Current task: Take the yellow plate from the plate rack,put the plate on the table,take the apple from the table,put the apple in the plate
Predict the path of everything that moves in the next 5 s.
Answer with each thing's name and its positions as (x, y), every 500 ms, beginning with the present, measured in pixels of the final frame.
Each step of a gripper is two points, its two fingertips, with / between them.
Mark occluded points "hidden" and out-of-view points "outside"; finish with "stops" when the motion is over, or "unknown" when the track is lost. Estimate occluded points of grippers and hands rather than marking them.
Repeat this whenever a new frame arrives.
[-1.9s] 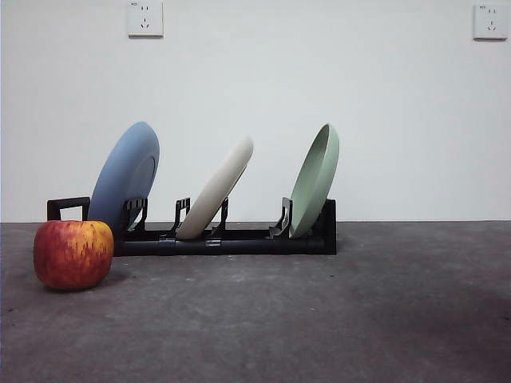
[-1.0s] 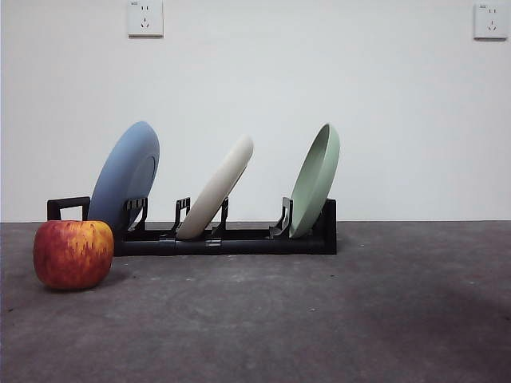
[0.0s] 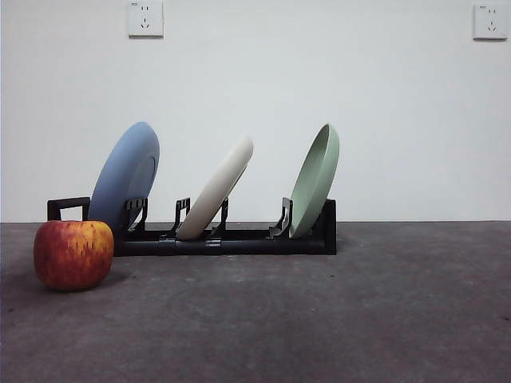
pale yellow plate: (215, 188) (215, 188) (215, 188) (215, 188) (215, 188) (215, 188) (215, 187) (218, 183) (222, 170) (205, 65) (214, 93)
gripper: outside outside outside outside (152, 28)/(189, 8) (212, 116)/(256, 102) (216, 160)/(259, 156) (238, 158)/(249, 156) (243, 139)/(247, 138) outside (235, 86)/(238, 81)

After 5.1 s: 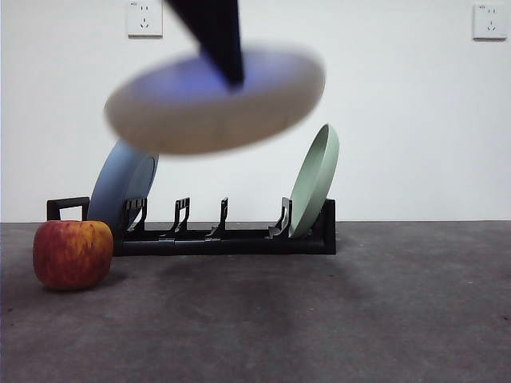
pale yellow plate: (216, 100) (232, 224) (242, 284) (243, 288) stops
gripper: (235, 86)/(238, 81) (253, 238)/(256, 230) (265, 326)/(268, 311) (274, 353)/(296, 318) (265, 185)/(291, 188) (236, 43)/(263, 38) outside (134, 40)/(203, 100) (34, 159)/(116, 187) (32, 241)/(114, 250) (39, 258)/(112, 262)

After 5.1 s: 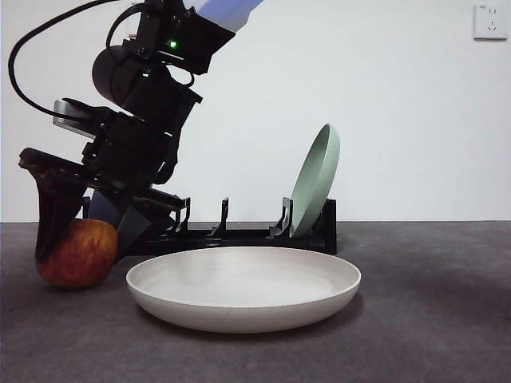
red apple: (77, 253) (178, 90) (245, 44) (264, 141) (266, 229) (267, 262) stops
gripper: (39, 259)/(112, 263) (146, 93)/(210, 104) (216, 49)/(277, 59) (235, 148)/(299, 148) (235, 239)/(300, 231) (235, 276)/(303, 264) (232, 252)/(309, 248) (254, 156)/(327, 167) outside outside outside

